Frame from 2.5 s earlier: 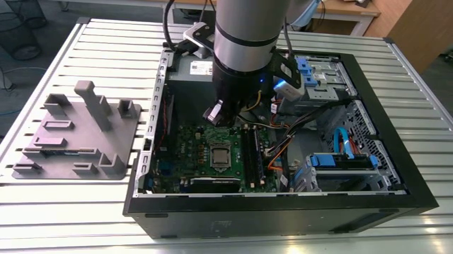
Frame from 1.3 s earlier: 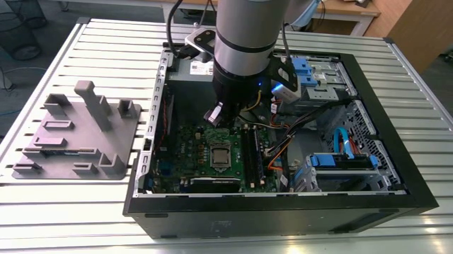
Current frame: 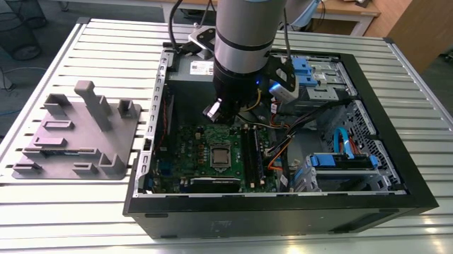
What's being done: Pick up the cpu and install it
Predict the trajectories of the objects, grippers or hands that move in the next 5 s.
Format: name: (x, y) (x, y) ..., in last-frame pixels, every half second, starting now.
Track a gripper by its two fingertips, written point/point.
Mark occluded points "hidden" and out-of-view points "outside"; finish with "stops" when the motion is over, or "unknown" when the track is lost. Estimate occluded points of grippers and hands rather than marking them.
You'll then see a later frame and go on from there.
gripper: (230, 126)/(230, 126) (231, 126)/(231, 126) (231, 125)/(231, 125) (233, 124)/(233, 124) (234, 126)/(234, 126) (235, 127)/(235, 127) (236, 128)/(236, 129) (237, 130)/(237, 130) (237, 130)/(237, 130) stops

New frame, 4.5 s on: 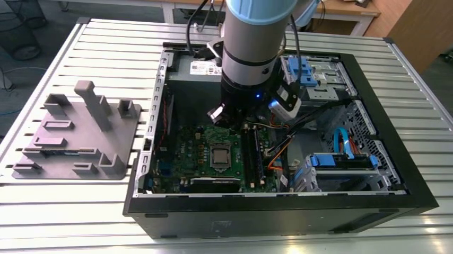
gripper: (238, 132)/(237, 132) (238, 133)/(238, 133) (238, 136)/(238, 136) (238, 140)/(238, 140) (238, 143)/(238, 143) (238, 144)/(238, 144) (238, 144)/(238, 144) (237, 144)/(237, 144) (236, 145)/(236, 145) (236, 146)/(236, 146) (236, 149)/(236, 149)

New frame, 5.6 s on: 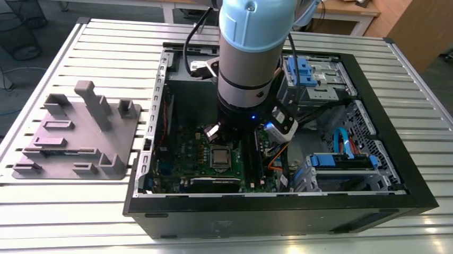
metal CPU socket load plate: (220, 137) (220, 138) (220, 139) (220, 140) (220, 142) (220, 143) (220, 145) (220, 145) (220, 147) (220, 150) (221, 153)
gripper: (236, 149)/(236, 149) (236, 149)/(236, 149) (236, 149)/(236, 149) (236, 151)/(236, 151) (236, 154)/(236, 154) (236, 156)/(235, 156) (236, 157)/(235, 157) (236, 157)/(235, 157) (236, 158)/(235, 158) (236, 161)/(236, 162) (237, 163)/(236, 163)

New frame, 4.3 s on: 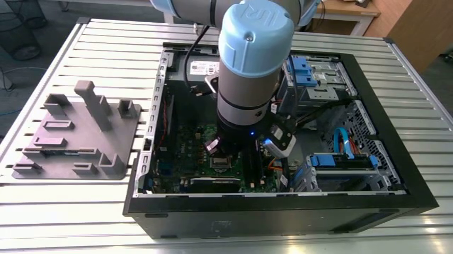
gripper: (236, 160)/(235, 160) (236, 163)/(236, 163) (237, 163)/(237, 164) (238, 165)/(237, 165) (238, 166)/(238, 166) (238, 168)/(238, 168) (239, 169)/(239, 169) (239, 169)/(239, 169) (239, 168)/(239, 169) stops

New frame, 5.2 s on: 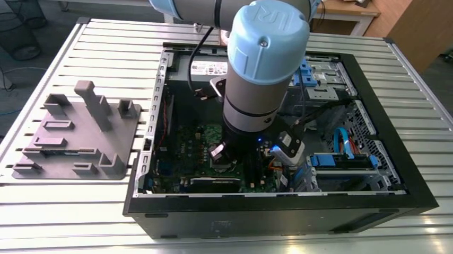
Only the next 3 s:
gripper: (240, 164)/(240, 164) (240, 164)/(240, 164) (237, 164)/(237, 164) (230, 163)/(230, 163) (227, 162)/(227, 162) (227, 161)/(226, 161) (227, 158)/(227, 158)

